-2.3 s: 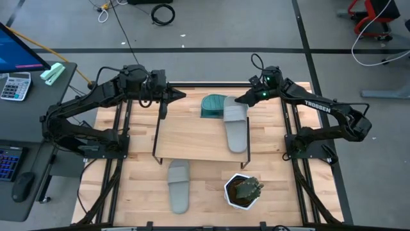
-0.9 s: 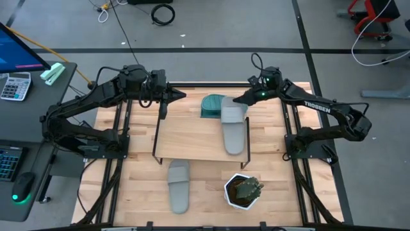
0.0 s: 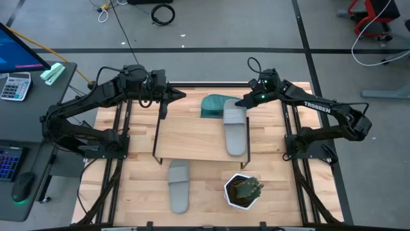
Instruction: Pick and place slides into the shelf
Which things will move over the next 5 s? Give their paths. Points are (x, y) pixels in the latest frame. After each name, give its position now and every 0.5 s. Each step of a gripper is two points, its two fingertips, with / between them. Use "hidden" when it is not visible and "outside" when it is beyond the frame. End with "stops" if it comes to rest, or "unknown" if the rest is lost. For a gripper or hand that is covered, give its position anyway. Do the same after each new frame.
robot's left gripper: (186, 95)/(186, 95) (186, 95)/(186, 95) (186, 95)/(186, 96) (183, 103)/(183, 104) (171, 130)/(171, 130) (155, 139)/(155, 139) (153, 163)/(154, 163) (154, 181)/(154, 182) (160, 195)/(161, 195) (167, 194)/(169, 195) (170, 200)/(171, 200)
robot's right gripper: (234, 104)/(236, 103) (234, 104)/(236, 103) (235, 100)/(238, 99) (242, 85)/(245, 84) (254, 81)/(257, 79) (255, 82)/(258, 80) (255, 83)/(258, 80) (254, 88)/(255, 84) (255, 108)/(255, 102) (254, 114)/(253, 108) (255, 115)/(254, 109)

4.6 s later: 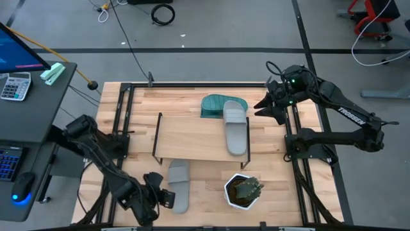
grey slide sandal: (179, 185) (179, 185) (179, 185) (179, 185) (179, 185) (179, 185) (179, 185) (180, 185) (183, 192) (183, 185) (188, 167)
robot's left gripper: (168, 196)/(171, 197) (169, 200)/(170, 200) (167, 199)/(168, 199) (164, 199)/(168, 200) (166, 196)/(174, 199) (169, 193)/(177, 196) (172, 192)/(176, 194) (173, 195)/(174, 195) (171, 202)/(172, 202) (172, 196)/(172, 196) (175, 181)/(175, 182)
robot's right gripper: (254, 114)/(253, 108) (255, 116)/(254, 110) (255, 117)/(255, 111) (255, 118)/(255, 114) (251, 126)/(253, 121) (250, 130)/(252, 125) stops

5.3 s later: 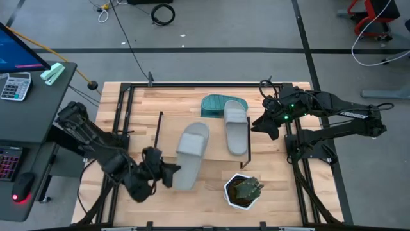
grey slide sandal: (191, 155) (201, 133) (207, 117) (208, 117) (212, 119) (212, 121) (213, 123) stops
robot's left gripper: (180, 166)/(180, 166) (194, 144)/(195, 144) (198, 126)/(198, 127) (201, 130)/(202, 130) (203, 130)/(204, 130) (203, 131)/(203, 131) (204, 133)/(204, 134) (204, 134)/(205, 134) (204, 134)/(205, 134) (206, 136)/(206, 136) (205, 135)/(208, 135)

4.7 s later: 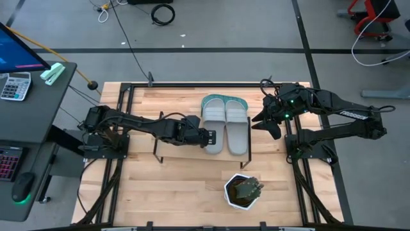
robot's left gripper: (206, 136)/(207, 136) (205, 134)/(210, 135) (204, 135)/(211, 136) (197, 133)/(202, 134) (175, 121)/(181, 123) (163, 104)/(166, 106) (171, 81)/(173, 82) (185, 82)/(188, 82) (191, 89)/(194, 89) (196, 94)/(199, 94) (200, 99)/(203, 98)
robot's right gripper: (251, 128)/(251, 121) (251, 128)/(251, 121) (251, 128)/(251, 122) (252, 129)/(252, 122) (251, 115)/(253, 110) (246, 103)/(251, 100) (242, 94)/(247, 92) (241, 87)/(246, 86) (240, 83)/(244, 84) stops

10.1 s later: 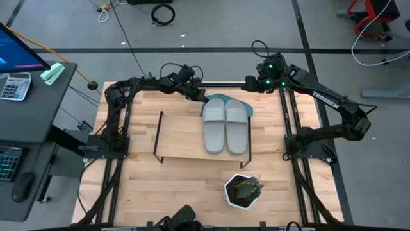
teal slide sandal: (229, 106) (222, 90) (203, 58) (200, 31) (197, 62) (194, 65) (193, 67) (192, 69) (189, 71) (165, 33) (133, 2)
robot's left gripper: (208, 101)/(209, 101) (203, 86)/(204, 86) (190, 59)/(190, 58) (174, 40)/(174, 41) (166, 55)/(165, 56) (163, 53)/(163, 55) (162, 60)/(161, 61) (162, 60)/(161, 61) (161, 60)/(160, 62) (137, 54)/(136, 56) outside
robot's right gripper: (240, 88)/(245, 89) (240, 88)/(245, 89) (240, 87)/(245, 87) (241, 78)/(246, 78) (251, 68)/(253, 67) (253, 59)/(253, 53) (236, 57)/(236, 50) (230, 58)/(230, 51) (230, 57)/(231, 51) (231, 60)/(231, 54) (231, 60)/(232, 54)

